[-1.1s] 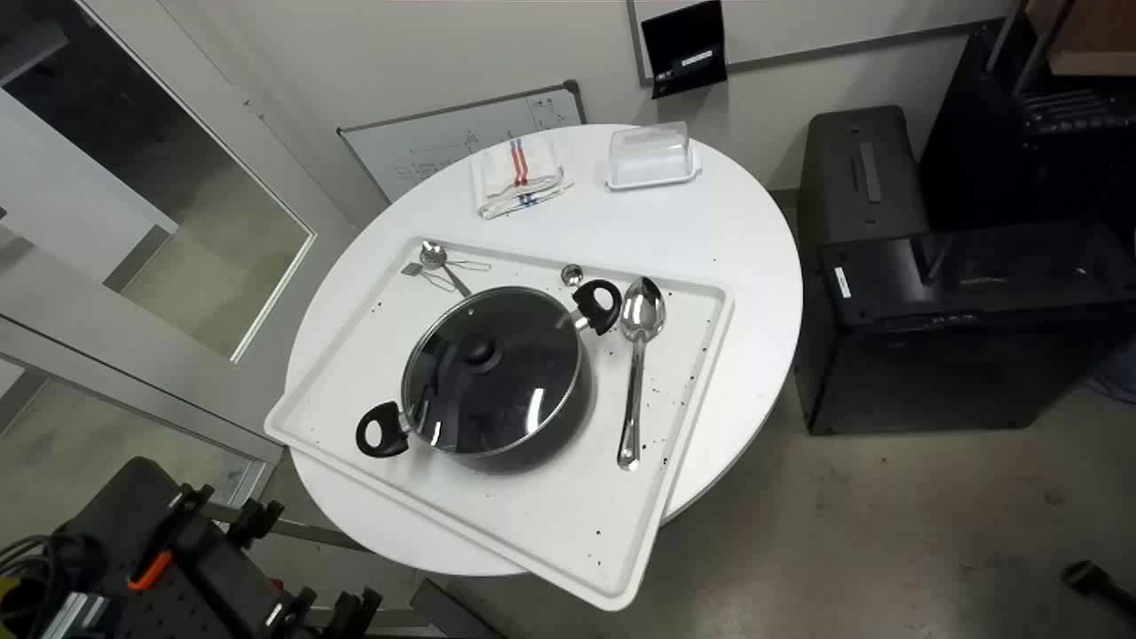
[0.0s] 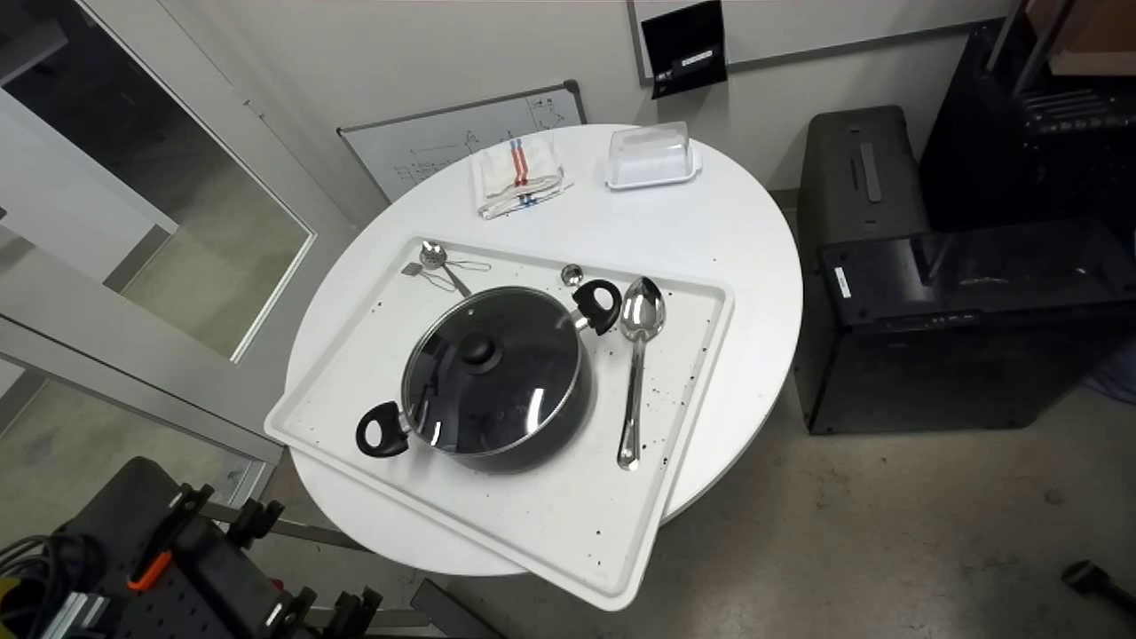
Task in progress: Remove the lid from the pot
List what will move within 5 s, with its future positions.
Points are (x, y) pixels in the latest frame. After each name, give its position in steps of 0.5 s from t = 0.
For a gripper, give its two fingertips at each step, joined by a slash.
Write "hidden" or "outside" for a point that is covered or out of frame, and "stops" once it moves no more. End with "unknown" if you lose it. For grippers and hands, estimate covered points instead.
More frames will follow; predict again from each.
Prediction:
gripper: outside outside (69, 256)/(30, 210) (287, 308)/(242, 269) (400, 352)/(353, 317) (455, 359)/(408, 328) (484, 362)/(437, 335) (496, 357)/(447, 334) (500, 360)/(457, 340) (496, 358)/(470, 346) (492, 354)/(466, 343)

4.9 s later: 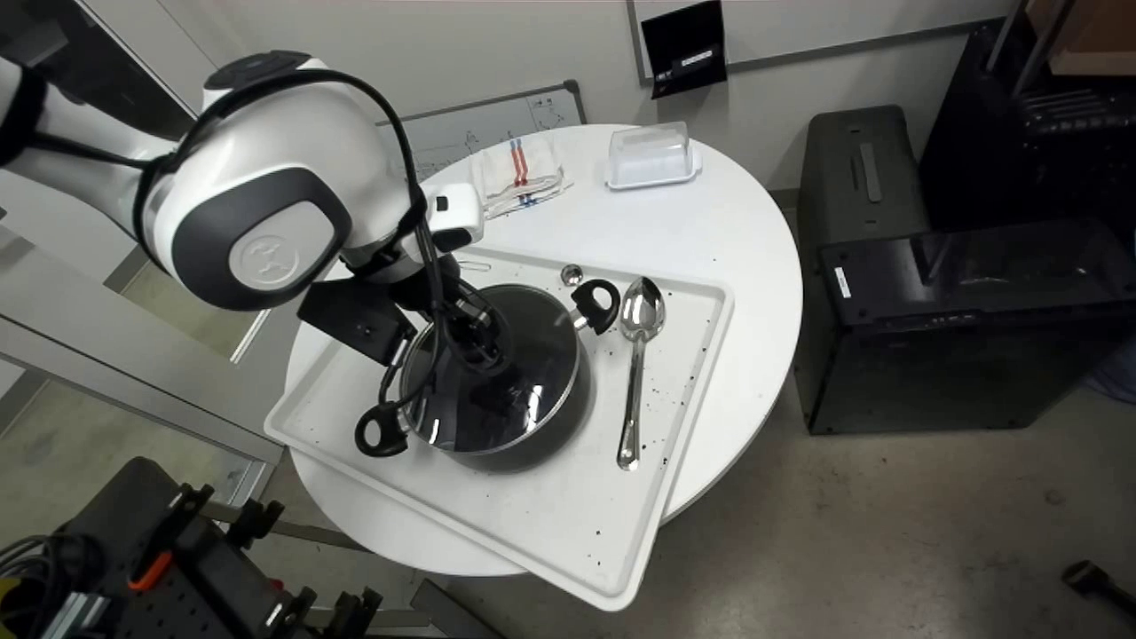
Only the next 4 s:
glass pot lid with black knob: (488, 366) (446, 362) (403, 358) (362, 355) (337, 352) (344, 343) (362, 343) (389, 354) (399, 363)
gripper: (495, 357)/(469, 345) (474, 342)/(446, 332) (423, 336)/(395, 332) (365, 335)/(337, 339) (336, 330)/(309, 337) (345, 322)/(319, 330) (364, 324)/(338, 331) (392, 338)/(368, 345) (403, 349)/(378, 355)

